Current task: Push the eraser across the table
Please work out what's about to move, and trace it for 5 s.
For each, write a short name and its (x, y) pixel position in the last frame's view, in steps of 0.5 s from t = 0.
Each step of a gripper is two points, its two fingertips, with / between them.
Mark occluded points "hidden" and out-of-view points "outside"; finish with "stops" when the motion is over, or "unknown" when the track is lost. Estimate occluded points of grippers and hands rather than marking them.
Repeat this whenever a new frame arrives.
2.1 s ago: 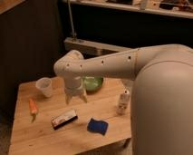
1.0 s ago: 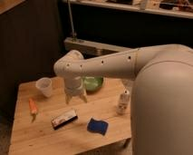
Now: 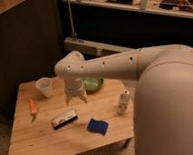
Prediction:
black whiteboard eraser with white label: (64, 119) (64, 119) (64, 119) (64, 119) (64, 119) (64, 119) (64, 119) (63, 120) (61, 121) (58, 122) (52, 124)
robot's right gripper: (66, 102)/(85, 100) (69, 104)/(88, 104) (81, 111)/(87, 112) (83, 104)/(84, 104) (79, 103)/(81, 103) (74, 106)/(75, 106) (74, 107)/(75, 107) (75, 109)/(77, 109) (75, 111)/(76, 111) (70, 112)/(71, 112) (64, 114)/(65, 113)

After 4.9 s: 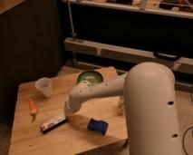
black whiteboard eraser with white label: (54, 124) (46, 127) (40, 129) (40, 129) (41, 128) (41, 128) (41, 128) (40, 129) (34, 132) (29, 135) (25, 138)
robot's right gripper: (65, 113)/(66, 113) (57, 115)/(59, 115) (46, 118)/(47, 118) (45, 119)/(46, 119) (55, 110)/(57, 110) (56, 111)/(57, 110) (51, 117)/(53, 116) (50, 118)/(51, 118) (43, 125)/(44, 125) (32, 129)/(33, 129) (18, 137)/(20, 136)

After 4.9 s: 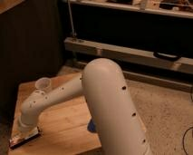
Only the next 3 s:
black whiteboard eraser with white label: (25, 138) (25, 138) (25, 138) (25, 138) (24, 138) (20, 141) (15, 143)
robot's right gripper: (19, 136)/(20, 135) (26, 131)/(28, 130) (44, 121)/(45, 121) (42, 124)/(43, 124) (36, 128)/(38, 128) (32, 130)/(33, 130) (26, 133)/(27, 133)

